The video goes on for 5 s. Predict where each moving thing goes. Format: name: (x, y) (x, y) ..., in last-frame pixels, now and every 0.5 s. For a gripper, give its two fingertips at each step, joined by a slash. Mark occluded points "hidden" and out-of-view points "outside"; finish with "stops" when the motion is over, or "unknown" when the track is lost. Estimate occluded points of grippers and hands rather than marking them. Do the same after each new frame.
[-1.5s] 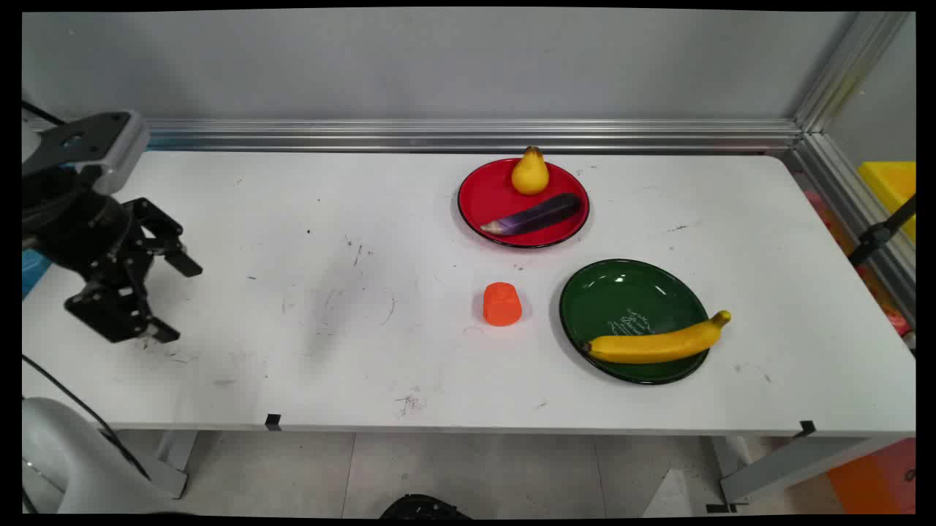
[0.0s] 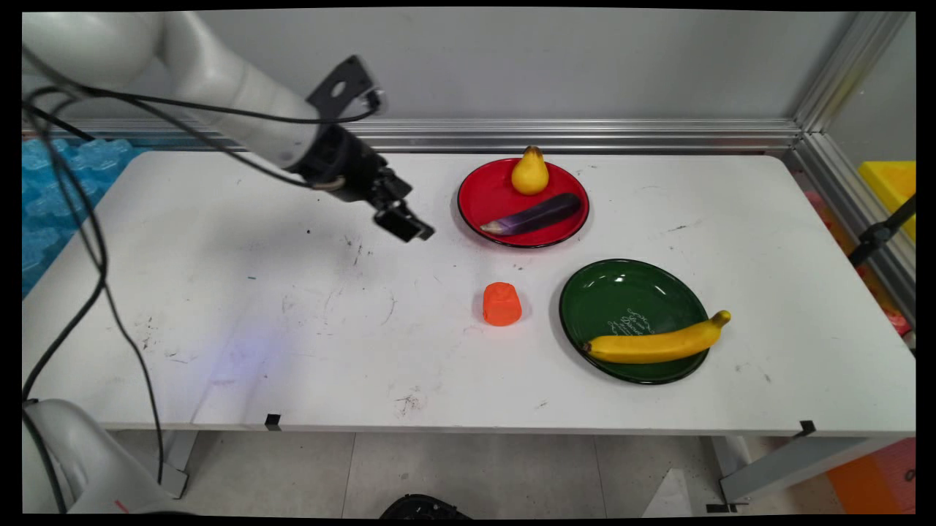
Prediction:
purple eggplant: (534, 216) (534, 216) (534, 216) (534, 216) (534, 216) (535, 215) (534, 204) (530, 194) (514, 225) (495, 278) (491, 323)
robot gripper: (408, 240)/(431, 235) (466, 230)/(478, 224) (512, 222)/(516, 215) (531, 226)/(528, 211) (542, 233)/(531, 205) (539, 227)/(531, 206) (533, 211)/(529, 197) (526, 203)/(524, 188) (506, 239)/(507, 218) (481, 291)/(486, 269) (476, 337)/(480, 314)

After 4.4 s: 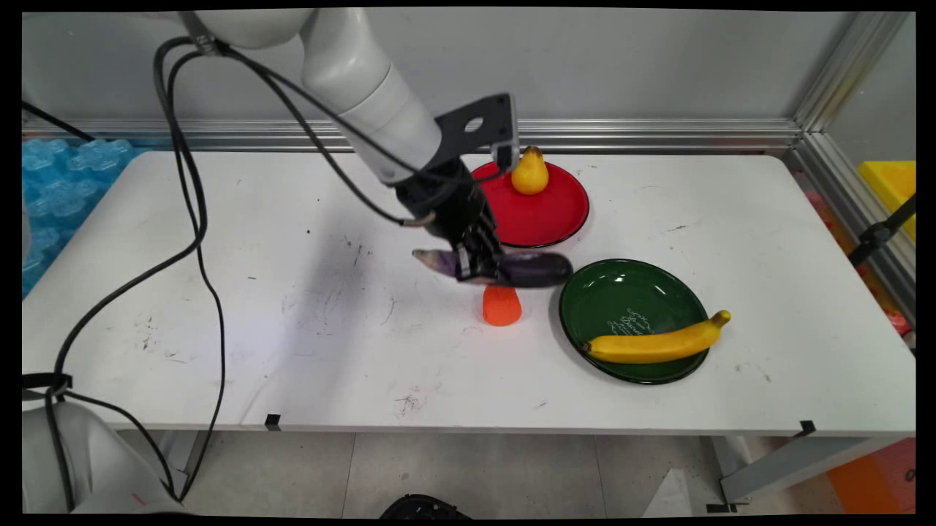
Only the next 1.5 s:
purple eggplant: (496, 269) (492, 314) (490, 349) (490, 364)
robot gripper: (483, 282)/(487, 260) (477, 328)/(481, 305) (474, 364)/(479, 340) (475, 378)/(480, 355)

